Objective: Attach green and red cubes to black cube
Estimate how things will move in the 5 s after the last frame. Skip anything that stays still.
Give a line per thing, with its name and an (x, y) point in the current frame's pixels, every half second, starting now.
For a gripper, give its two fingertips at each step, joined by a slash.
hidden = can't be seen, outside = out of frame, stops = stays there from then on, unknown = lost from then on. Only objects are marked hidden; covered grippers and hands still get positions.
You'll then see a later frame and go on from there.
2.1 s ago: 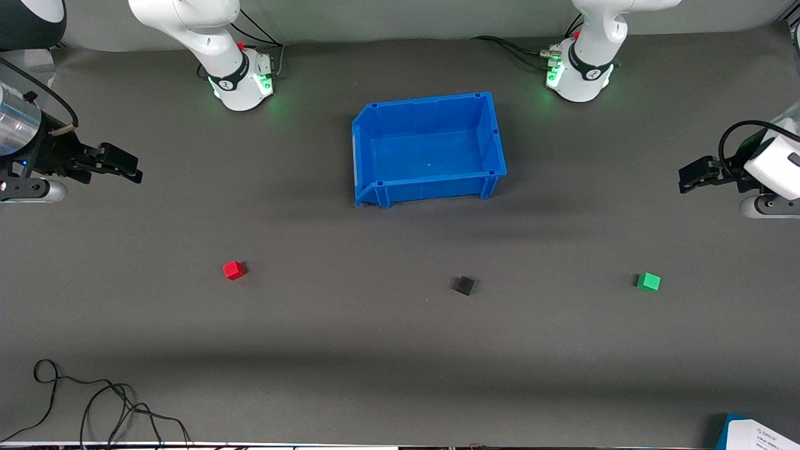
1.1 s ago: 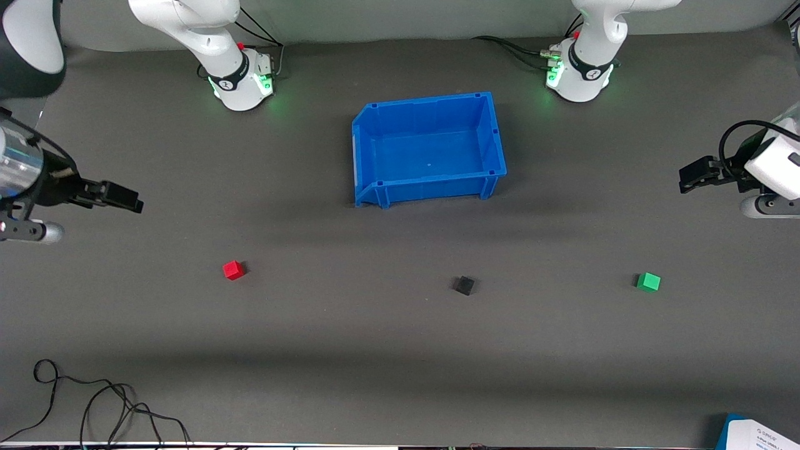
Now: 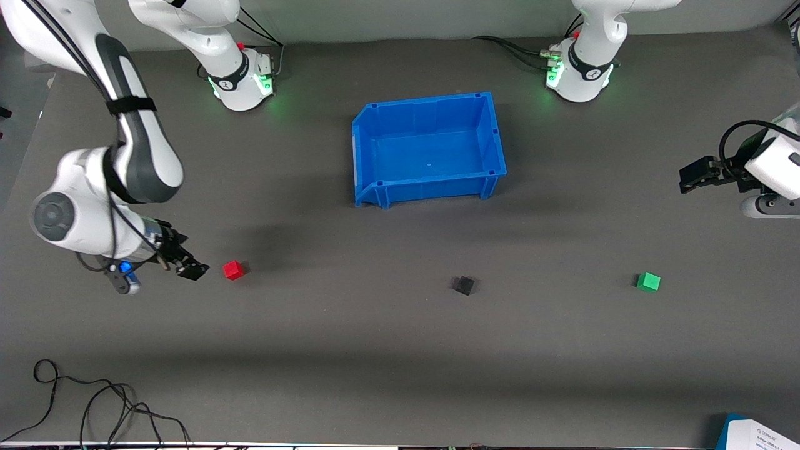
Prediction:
red cube: (232, 270) (232, 270) (232, 270) (233, 270) (234, 271) (242, 274) (276, 280) (311, 287) (349, 291) (403, 282) (430, 280)
robot's left gripper: (684, 189)/(738, 188) (692, 195)/(744, 184) (708, 206)/(739, 173) (716, 221)/(728, 178) (699, 255)/(704, 217) (673, 278)/(680, 244) (657, 295)/(665, 263) (653, 301)/(661, 270) (649, 301)/(656, 274) (649, 298)/(654, 277) (650, 294)/(653, 282)
robot's right gripper: (187, 242)/(207, 269) (209, 256)/(225, 282) (216, 261)/(231, 287) (235, 261)/(248, 284) (229, 264)/(241, 287) (232, 270)/(239, 283) (236, 274)/(242, 285) (277, 282)/(281, 297) (354, 287)/(354, 302) (411, 280)/(410, 294) (437, 268)/(435, 282)

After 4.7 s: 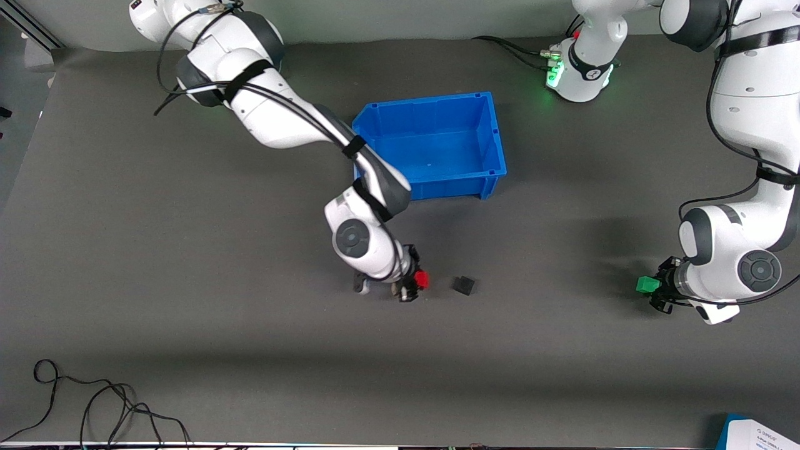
red cube: (420, 279) (434, 280) (440, 281) (444, 281) (442, 278) (440, 276) (432, 277) (424, 277) (425, 278) (432, 275) (439, 273)
green cube: (648, 285) (648, 285) (624, 293) (598, 300) (560, 296) (525, 293) (508, 291) (491, 288) (483, 285) (475, 283) (468, 281)
robot's left gripper: (650, 295)/(653, 281) (650, 294)/(653, 282) (644, 303)/(646, 290) (599, 309)/(600, 296) (557, 307)/(558, 293) (529, 303)/(531, 289) (505, 299)/(508, 286) (493, 297)/(496, 285) (484, 295)/(488, 283) (476, 295)/(479, 283) (470, 292)/(473, 280)
robot's right gripper: (421, 274)/(420, 288) (438, 275)/(436, 289) (441, 282)/(438, 295) (447, 276)/(444, 290) (444, 273)/(443, 286) (439, 270)/(439, 283) (437, 269)/(437, 283) (421, 273)/(422, 286) (421, 273)/(422, 286) (430, 272)/(431, 286) (438, 268)/(439, 281)

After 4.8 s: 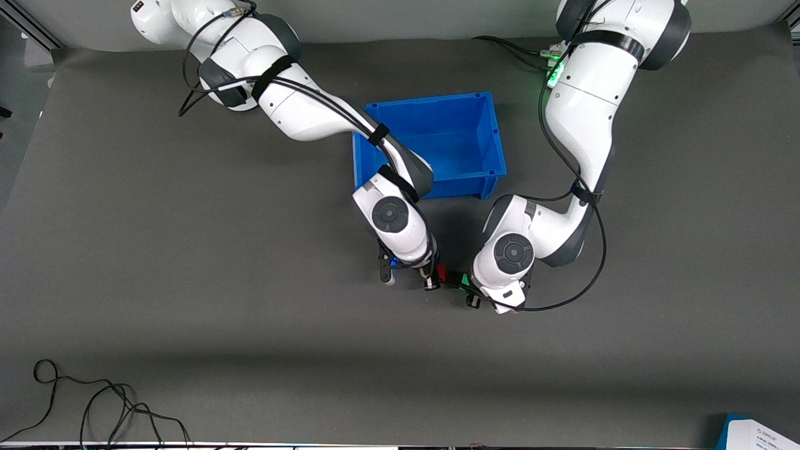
robot's left gripper: (470, 292)/(473, 280) (470, 292)/(473, 280) (468, 292)/(471, 280) (468, 292)/(471, 280) (467, 302)/(475, 274) (516, 318)/(525, 279) (580, 299)/(598, 257) (677, 246)/(715, 212) (741, 194)/(795, 170) (747, 183)/outside (727, 181)/(788, 174)
robot's right gripper: (437, 268)/(439, 281) (437, 269)/(439, 282) (435, 274)/(436, 287) (434, 267)/(436, 293) (421, 264)/(431, 296) (361, 272)/(385, 298) (273, 280)/(306, 296) (185, 253)/(223, 258) (140, 221)/(183, 221) (107, 196)/(152, 198) (108, 200)/(152, 202)

